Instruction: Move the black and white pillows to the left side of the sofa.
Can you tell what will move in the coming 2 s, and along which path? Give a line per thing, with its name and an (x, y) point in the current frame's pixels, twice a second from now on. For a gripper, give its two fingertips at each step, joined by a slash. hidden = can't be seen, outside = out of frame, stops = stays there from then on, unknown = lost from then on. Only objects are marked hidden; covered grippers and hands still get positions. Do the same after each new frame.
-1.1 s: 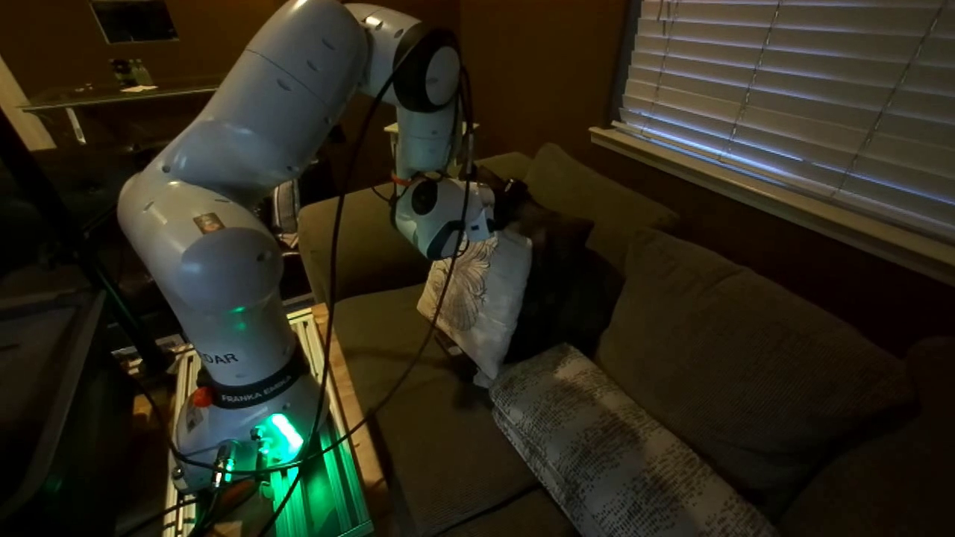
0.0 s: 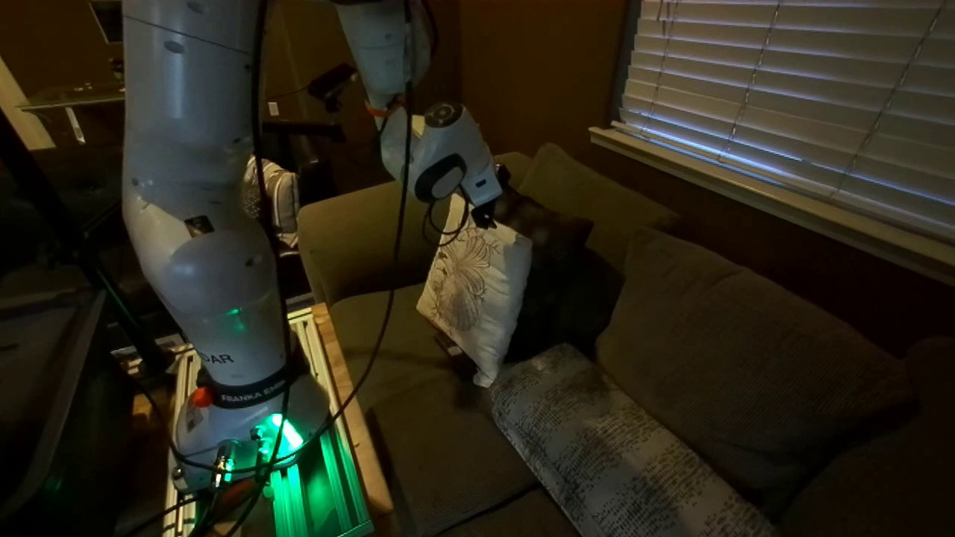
gripper: (494, 225)/(507, 196) (512, 248)/(523, 223) (517, 248)/(524, 223) (518, 223)/(512, 202) (526, 207)/(511, 191)

